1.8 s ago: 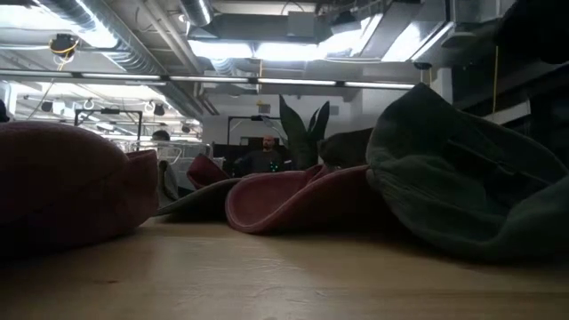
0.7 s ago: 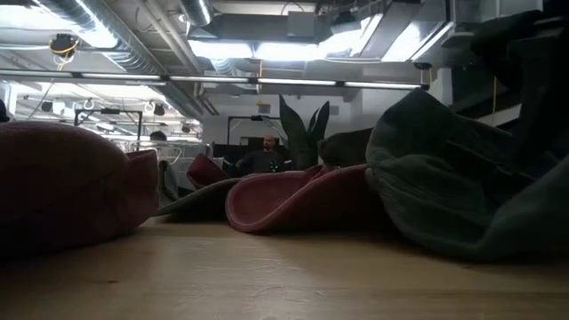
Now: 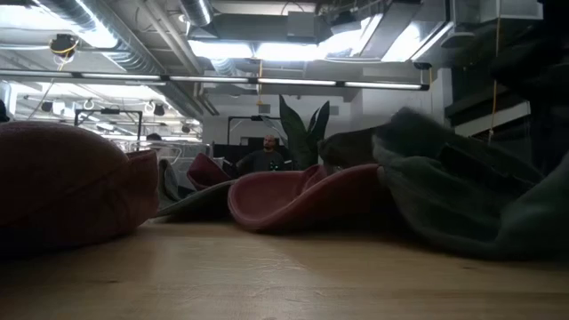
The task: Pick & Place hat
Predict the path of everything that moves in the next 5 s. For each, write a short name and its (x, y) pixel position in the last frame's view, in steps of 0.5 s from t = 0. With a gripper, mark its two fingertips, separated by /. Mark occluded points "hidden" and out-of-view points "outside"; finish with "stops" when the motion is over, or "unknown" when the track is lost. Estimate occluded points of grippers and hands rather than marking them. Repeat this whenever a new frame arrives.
dark green cap: (486, 187) (479, 148) (472, 110) (459, 71) (437, 33) (410, 22) (391, 18) (376, 10) (361, 9) (353, 19) (351, 32)

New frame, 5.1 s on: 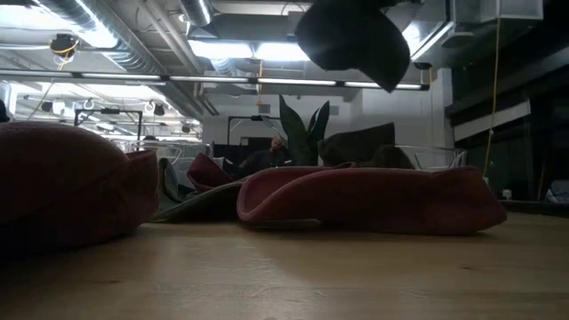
dark green cap: (354, 39) (370, 57) (374, 75) (379, 93) (380, 112) (380, 127) (380, 135) stops
robot's right gripper: (365, 7)/(365, 7) (376, 30)/(376, 30) (378, 44)/(378, 44) (383, 70)/(383, 70) (385, 94)/(385, 94) (385, 108)/(385, 108) (387, 122)/(386, 121) (388, 124)/(390, 124) (394, 106)/(398, 111) (415, 51)/(421, 74) (454, 17)/(455, 58)

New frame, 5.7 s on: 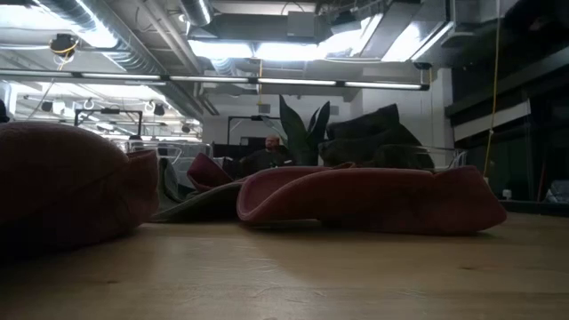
robot's right gripper: outside outside outside outside outside/(509, 17) outside/(508, 35) (559, 13)/(499, 42) stops

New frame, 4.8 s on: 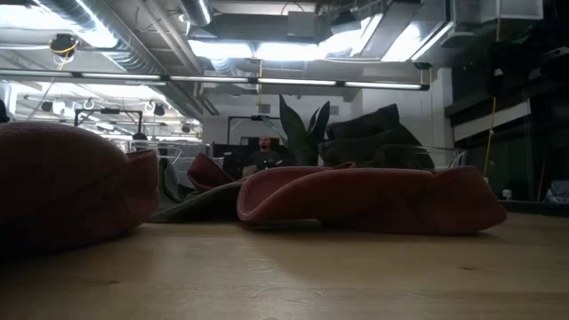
maroon cap: (64, 187) (64, 187) (64, 187) (64, 187) (64, 187) (64, 187) (64, 187) (64, 187) (64, 187) (67, 188) (76, 189)
robot's left gripper: outside outside (215, 7)/(215, 6) (224, 20)/(224, 19) (223, 18)/(223, 17) (207, 57)/(207, 56) (78, 52)/(78, 51) (8, 91)/outside (13, 167)/outside (22, 218)/outside (14, 233)/outside

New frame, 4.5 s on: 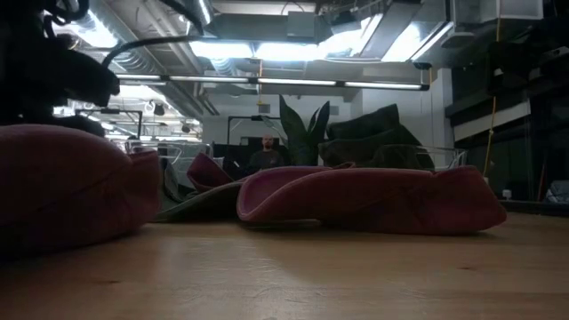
maroon cap: (67, 188) (76, 189) (76, 181) (75, 173) (100, 155) (147, 128) (167, 101) (189, 86) (201, 86) (202, 87) (202, 93)
robot's left gripper: (22, 218)/outside (14, 233)/outside outside (32, 131)/(32, 131) (72, 87)/(72, 87) (135, 61)/(135, 61) (179, 45)/(179, 45) (185, 44)/(185, 44) (189, 44)/(189, 44) (190, 40)/(190, 39) (182, 57)/(182, 57)

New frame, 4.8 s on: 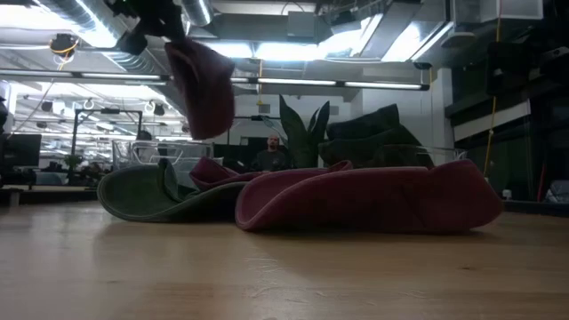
maroon cap: (203, 87) (200, 103) (197, 118) (194, 133) (194, 137) (170, 138) (146, 135) (126, 133) (121, 133) (122, 134) (129, 134)
robot's left gripper: (184, 47)/(184, 47) (189, 64)/(189, 64) (187, 92)/(188, 92) (188, 86)/(188, 86) (186, 93)/(187, 92) (169, 105)/(171, 103) (126, 108)/(131, 104) (103, 120)/(110, 115) (93, 124)/(110, 115) (97, 113)/(118, 102) (93, 109)/(111, 97)

